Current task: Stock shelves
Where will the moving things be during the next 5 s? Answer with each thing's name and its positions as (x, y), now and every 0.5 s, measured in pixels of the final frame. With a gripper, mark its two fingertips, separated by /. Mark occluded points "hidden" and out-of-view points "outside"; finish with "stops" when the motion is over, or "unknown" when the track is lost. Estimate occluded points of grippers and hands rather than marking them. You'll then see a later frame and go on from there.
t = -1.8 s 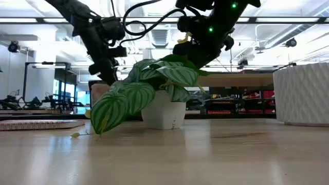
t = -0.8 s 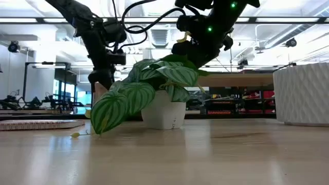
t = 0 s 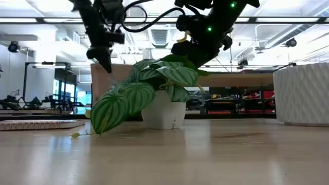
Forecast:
pink notebook with elastic band: (118, 85) (100, 62) (63, 81) (39, 90) (35, 99) (28, 109) (29, 111) (30, 111) (30, 112) (30, 114) (31, 117)
left gripper: (109, 73)/(112, 71) (93, 52)/(95, 50) (56, 67)/(59, 64) (28, 77)/(32, 73) (18, 94)/(23, 90) (3, 111)/(10, 104) (0, 117)/(8, 109) (0, 117)/(8, 109) (0, 117)/(9, 109) (0, 114)/(9, 108) (0, 113)/(6, 110)

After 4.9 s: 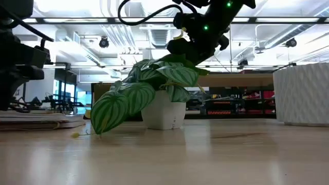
olive-brown spiral notebook: (118, 102) (118, 102) (118, 102) (118, 102) (118, 102) (118, 102) (118, 101) (119, 98) (118, 93) (111, 63) (93, 50)
left gripper: (0, 113)/(5, 110) (0, 115)/(11, 110) (6, 114)/(17, 110) (29, 109)/(37, 106) (73, 79)/(78, 76) (113, 59)/(115, 57) (121, 76)/(123, 74) (118, 81)/(121, 80) (115, 85)/(119, 83) (114, 55)/(117, 53) (99, 42)/(102, 39)

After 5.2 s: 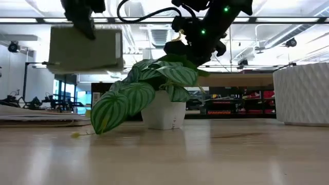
olive-brown spiral notebook: (86, 49) (67, 82) (55, 91) (52, 94) (46, 100) (40, 106) (36, 110) stops
left gripper: (93, 41)/(96, 38) (75, 74)/(78, 71) (61, 84)/(65, 81) (56, 88)/(60, 85) (51, 92)/(58, 89) (45, 97)/(56, 93) (53, 96)/(65, 92) (83, 84)/(90, 81) (113, 72)/(116, 70) (118, 76)/(120, 74) (116, 84)/(119, 82)
right gripper: (168, 82)/(172, 84) (167, 82)/(171, 84) (166, 81)/(170, 83) (165, 82)/(169, 83) (165, 82)/(169, 83) (165, 82)/(169, 83) (165, 80)/(169, 81) (166, 75)/(170, 77) (167, 71)/(171, 72) stops

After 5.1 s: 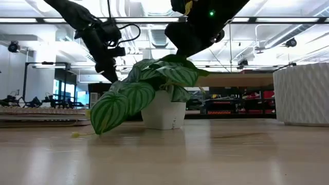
left gripper: (115, 85)/(119, 83) (118, 84)/(121, 81) (115, 88)/(118, 86) (113, 90)/(116, 88) (113, 88)/(116, 86) (116, 76)/(119, 75) (110, 78)/(112, 77) (103, 76)/(105, 75) (101, 82)/(104, 80) (98, 90)/(102, 88) (95, 96)/(101, 95)

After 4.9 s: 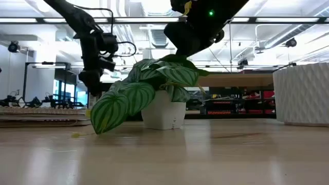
black paperback book: (115, 102) (115, 102) (117, 102) (115, 85) (116, 53) (105, 40) (75, 47) (76, 64) (67, 81) (69, 76) (64, 79)
left gripper: (95, 97)/(101, 95) (96, 96)/(101, 95) (100, 97)/(102, 95) (94, 77)/(96, 76) (88, 50)/(91, 49) (73, 40)/(76, 38) (40, 39)/(44, 37) (44, 54)/(48, 52) (34, 68)/(38, 66) (37, 64)/(41, 62) (28, 65)/(32, 63)

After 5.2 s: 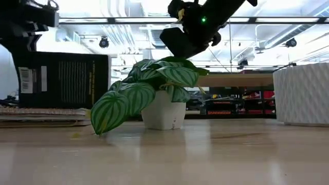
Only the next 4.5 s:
olive-brown spiral notebook: (36, 112) (36, 112) (35, 114) (34, 123) stops
black paperback book: (62, 80) (46, 91) (43, 98) (38, 110) stops
left gripper: (24, 66)/(28, 63) (3, 85)/(10, 80) (0, 93)/(8, 89) (0, 102)/(1, 103) (0, 98)/(0, 98) (1, 83)/(6, 85) (1, 65)/(14, 71) (13, 32)/(30, 47) (67, 28)/(74, 29) (95, 41)/(102, 38)
right gripper: (164, 72)/(169, 74) (164, 72)/(169, 74) (164, 73)/(169, 74) (164, 75)/(169, 76) (164, 75)/(169, 76) (171, 70)/(175, 71) (180, 63)/(183, 64) (187, 58)/(190, 59) (209, 42)/(212, 43) (228, 31)/(232, 34)

